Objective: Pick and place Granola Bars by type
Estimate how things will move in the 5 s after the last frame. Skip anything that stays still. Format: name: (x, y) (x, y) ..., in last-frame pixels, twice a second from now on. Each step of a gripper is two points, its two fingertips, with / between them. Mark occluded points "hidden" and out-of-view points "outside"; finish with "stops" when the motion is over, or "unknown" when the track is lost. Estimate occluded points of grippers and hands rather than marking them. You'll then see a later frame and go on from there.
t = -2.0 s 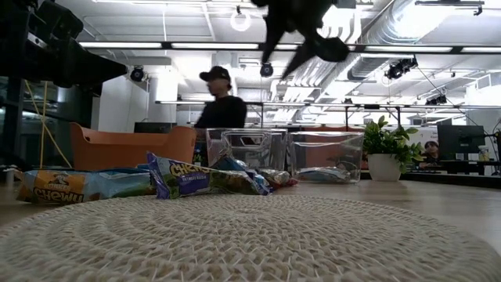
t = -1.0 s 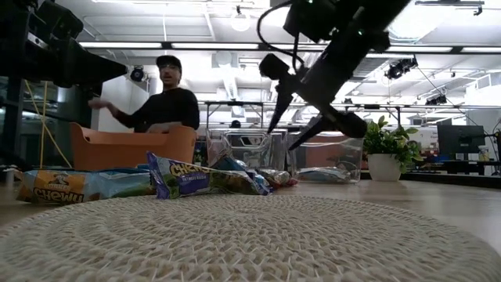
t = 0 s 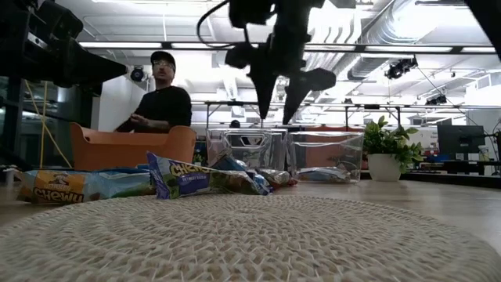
clear plastic bin: (247, 154) (247, 154) (247, 154) (246, 154) (242, 153) (240, 153) stops
robot's right gripper: (266, 120)/(285, 123) (267, 123)/(288, 125) (275, 149)/(303, 150) (266, 171)/(297, 175) (262, 182)/(293, 186) (264, 185)/(293, 189) (261, 177)/(286, 179) (252, 149)/(277, 152) (248, 119)/(278, 125) (268, 162)/(298, 164) (259, 168)/(285, 171)

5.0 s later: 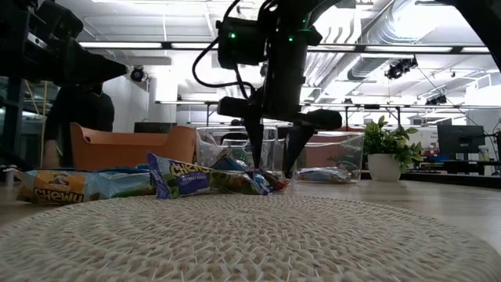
red and blue granola bar: (271, 180) (281, 181) (287, 172) (292, 161) (269, 118) (240, 75) (260, 113) (258, 148) (257, 170) stops
robot's right gripper: (259, 168)/(285, 171) (267, 189)/(294, 191) (275, 191)/(292, 193) (286, 187)/(298, 187) (260, 120)/(271, 123) (231, 74)/(239, 78) (255, 118)/(262, 120) (245, 135)/(253, 139) (228, 111)/(243, 120) (211, 43)/(223, 61) (204, 18)/(213, 41)

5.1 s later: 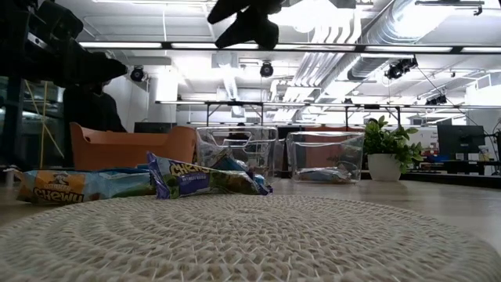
red and blue granola bar: (229, 165) (229, 165) (229, 165) (229, 165) (229, 165) (228, 166) (227, 166) (225, 164) (222, 162) (223, 150) (227, 132)
robot's right gripper: (209, 22)/(216, 43) (228, 48)/(217, 45) (279, 129)/(251, 117) (251, 131)/(227, 112) (238, 153)/(215, 133) (236, 164)/(214, 145) (232, 168)/(213, 151) (229, 165)/(217, 155) (226, 163)/(219, 157) (203, 135)/(203, 135) (181, 87)/(181, 87)

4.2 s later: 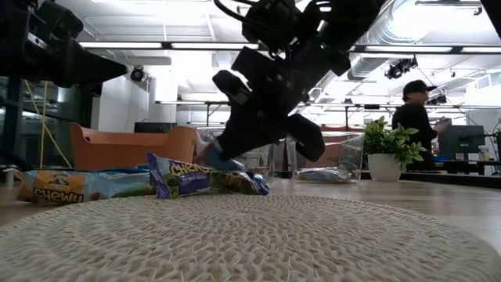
red and blue granola bar: (220, 161) (225, 142) (229, 124) (236, 109) (246, 121) (252, 129) (255, 132) (247, 169) stops
robot's right gripper: (219, 157)/(216, 154) (192, 118)/(192, 118) (184, 74)/(184, 74) (227, 104)/(227, 104) (237, 112)/(238, 112) (244, 117)/(244, 117) (251, 122)/(251, 122) (247, 119)/(254, 125) (225, 78)/(230, 85) (192, 9)/(198, 21) outside

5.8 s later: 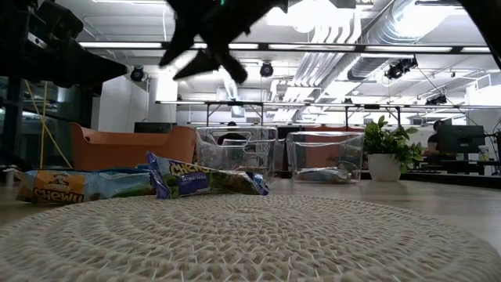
purple and blue granola bar: (250, 183) (250, 183) (250, 183) (250, 183) (250, 183) (250, 183) (250, 183) (250, 183) (252, 183) (257, 183) (262, 183)
robot's right gripper: (160, 66)/(171, 77) (181, 129)/(195, 137) (204, 144)/(223, 151) (199, 155)/(228, 163) (203, 164)/(231, 170) (197, 158)/(226, 165) (177, 109)/(206, 124) (200, 135)/(234, 142) (208, 174)/(243, 179) (206, 173)/(238, 177) (204, 189)/(237, 193)

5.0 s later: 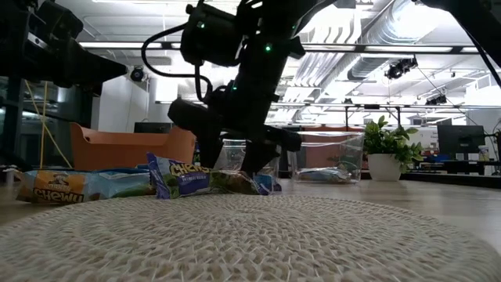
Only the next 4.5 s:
red and blue granola bar: hidden hidden hidden hidden hidden (200, 155) (202, 87) (205, 18) (235, 63) (258, 99)
robot's right gripper: (204, 189)/(237, 193) (207, 198)/(236, 200) (210, 200)/(235, 201) (214, 200)/(232, 201) (204, 181)/(218, 184) (187, 157)/(198, 161) (181, 60)/(190, 68) (197, 18)/(204, 24) (232, 61)/(239, 64) (247, 108)/(254, 111)

